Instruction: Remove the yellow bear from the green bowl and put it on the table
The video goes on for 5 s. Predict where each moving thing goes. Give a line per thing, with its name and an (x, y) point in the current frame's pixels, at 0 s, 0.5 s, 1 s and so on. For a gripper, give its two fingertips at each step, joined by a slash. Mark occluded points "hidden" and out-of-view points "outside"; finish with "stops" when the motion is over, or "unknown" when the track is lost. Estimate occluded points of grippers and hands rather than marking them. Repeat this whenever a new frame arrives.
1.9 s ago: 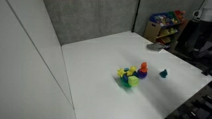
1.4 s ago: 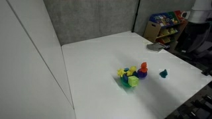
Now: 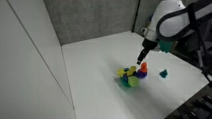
yellow toy bear: (131, 71) (131, 71) (132, 70) (133, 66) (134, 62) (139, 54) (146, 52) (153, 55) (159, 57) (158, 58) (155, 60)
gripper: (143, 59)/(139, 64) (137, 63)/(133, 69) (134, 66)/(131, 72) (132, 67)/(131, 70) (134, 61)/(132, 64) (141, 51)/(139, 53) (151, 47)/(147, 48) (159, 51)/(155, 52) (164, 56)/(159, 57) (162, 57)/(157, 57) (158, 59)/(153, 59)

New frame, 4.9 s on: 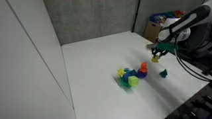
yellow toy bear: (156, 59) (152, 62) (152, 63) (151, 65) (149, 67) (148, 69) stops
gripper: (159, 58)/(154, 58) (155, 62)/(151, 61) (155, 63)/(151, 61) (155, 62)/(151, 60) (155, 63)/(151, 62) (155, 60)/(147, 56) (154, 55)/(145, 51) (154, 50)/(145, 49) (160, 48)/(149, 49) (168, 45)/(157, 48) (180, 39)/(170, 44)

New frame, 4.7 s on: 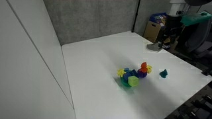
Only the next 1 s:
gripper: (172, 44)/(161, 47) (184, 37)/(174, 42) (187, 35)/(176, 39)

